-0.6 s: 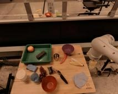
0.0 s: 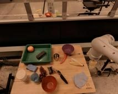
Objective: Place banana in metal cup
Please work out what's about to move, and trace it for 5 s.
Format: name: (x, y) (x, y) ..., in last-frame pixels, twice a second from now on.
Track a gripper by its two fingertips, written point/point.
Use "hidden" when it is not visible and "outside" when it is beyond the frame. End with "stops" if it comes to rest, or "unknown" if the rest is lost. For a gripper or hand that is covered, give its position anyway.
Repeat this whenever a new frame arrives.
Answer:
robot's right gripper: (91, 67)/(87, 54) (91, 67)/(87, 54) (91, 67)/(87, 54) (89, 65)/(85, 52) (88, 64)/(83, 51) (87, 63)/(82, 51) (86, 63)/(81, 51) (85, 62)/(80, 51) (84, 62)/(78, 51) (83, 62)/(77, 51) (82, 62)/(76, 51)

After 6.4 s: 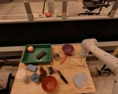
pale yellow banana: (76, 63) (76, 63) (77, 64) (77, 63) (77, 61) (77, 59) (77, 57) (76, 57) (75, 56) (73, 56) (72, 55)
robot's right gripper: (81, 63)/(75, 53) (81, 67)/(77, 57) (79, 68)/(76, 61) (77, 63)/(77, 62) (79, 61)/(79, 60) (78, 59)/(78, 58) (78, 57)/(77, 57) (77, 56)/(77, 55) (76, 55)/(75, 55) (74, 54)/(73, 54) (72, 53)/(72, 53)

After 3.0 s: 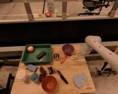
pale yellow banana: (77, 57) (76, 57) (75, 56) (73, 56) (72, 55) (70, 55) (69, 54) (68, 54) (66, 53) (65, 53) (64, 52)
robot's right gripper: (78, 57)/(77, 57) (77, 56)/(77, 55) (76, 55)/(75, 55) (74, 54)/(73, 54) (72, 53)/(72, 53) (70, 53)/(70, 52) (69, 52)/(69, 51) (68, 52)/(67, 51) (67, 51)/(67, 51) (66, 51)/(66, 51) (65, 51)/(65, 50)

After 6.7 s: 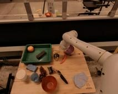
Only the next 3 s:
pale yellow banana: (59, 51) (58, 51) (57, 52) (56, 52) stops
robot's right gripper: (60, 50)/(60, 50) (59, 51)/(59, 50) (58, 51)/(58, 50) (57, 51)/(56, 51) (57, 51)/(56, 51) (58, 53)/(55, 50) (61, 55)/(53, 48)

